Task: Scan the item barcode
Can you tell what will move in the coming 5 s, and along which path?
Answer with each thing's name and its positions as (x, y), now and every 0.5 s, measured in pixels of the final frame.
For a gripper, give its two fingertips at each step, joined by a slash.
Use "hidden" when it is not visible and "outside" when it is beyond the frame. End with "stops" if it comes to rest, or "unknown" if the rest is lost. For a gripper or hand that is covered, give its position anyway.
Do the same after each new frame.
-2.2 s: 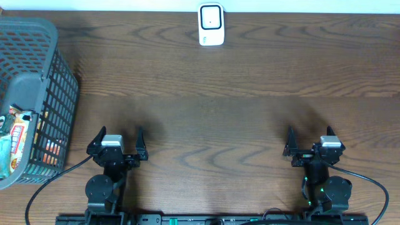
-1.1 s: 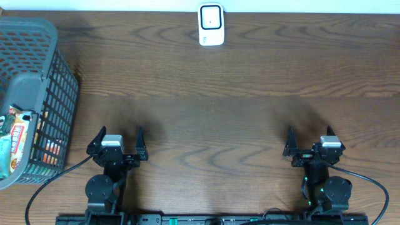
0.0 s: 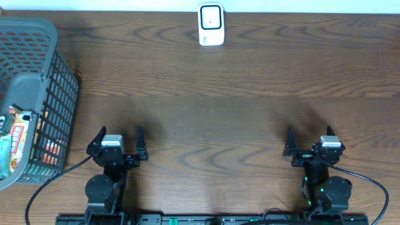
left gripper: (104, 127)/(141, 127) (126, 126)/(156, 131) (105, 83)/(137, 93) (83, 41)/(118, 55) (66, 6)/(103, 25) outside outside (2, 87)/(15, 91) (9, 103)/(36, 106) (12, 111)/(35, 114) (16, 116)/(29, 118)

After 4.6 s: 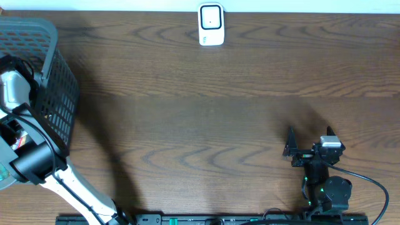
large white and yellow wipes pack: (21, 140) (20, 139) (12, 116) hidden hidden (201, 68) (226, 89) (231, 92) stops
left gripper: (12, 112)/(34, 116) (17, 117)/(28, 119) (2, 91)/(12, 92) outside outside (200, 56)/(210, 62) (209, 56)/(229, 70) (89, 31)/(120, 46) (6, 62)/(30, 72) (0, 109)/(15, 114) (1, 123)/(19, 124)

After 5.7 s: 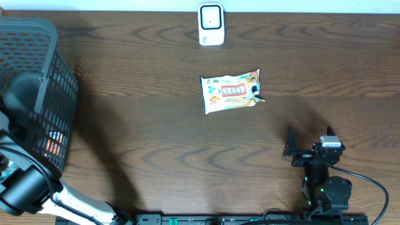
light teal pouch: (9, 156) (8, 121) (7, 85) (6, 50) (142, 44) (190, 79) (194, 89) (192, 90) stops
left gripper: (1, 142)/(25, 139) (2, 112)/(21, 111) (2, 82)/(18, 84) (3, 52)/(14, 56) (133, 40)/(144, 47) (184, 72)/(195, 79) outside outside outside (1, 112)/(24, 106) (3, 120)/(26, 111)

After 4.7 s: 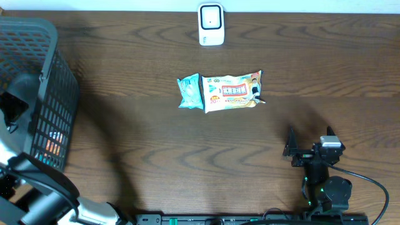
left gripper: (1, 112)/(24, 106) (5, 125)/(28, 114) (9, 132)/(32, 120) (13, 139)/(36, 126) (18, 148)/(41, 134) (23, 156)/(47, 143) (25, 163)/(48, 150) (26, 166)/(45, 154) (26, 169)/(43, 158) outside outside

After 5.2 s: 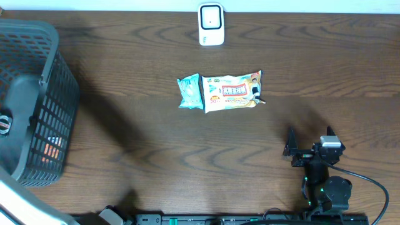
small teal tissue pack: hidden hidden (168, 70) (169, 84) stops
left gripper: outside outside (159, 64)/(175, 70) (162, 79)/(177, 86) (159, 78)/(181, 88) (106, 38)/(134, 45) outside (2, 111)/(19, 104) (13, 128)/(31, 116) (24, 144)/(43, 129) (34, 157)/(53, 139)

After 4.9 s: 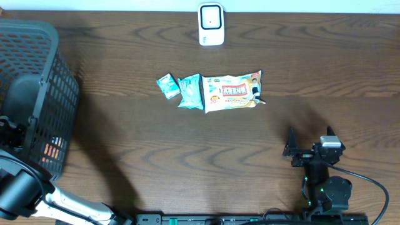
small orange tissue pack: (52, 149) (52, 149) (50, 140) (25, 94) (22, 47) (122, 49) (139, 78) (146, 94) (145, 96) stops
left gripper: (33, 157)/(53, 139) (41, 157)/(53, 140) (41, 148)/(52, 132) outside outside (111, 45)/(127, 56) (131, 72)/(147, 80) (130, 78)/(149, 86) (109, 56)/(134, 68) (88, 34)/(119, 50) (25, 28)/(59, 50)

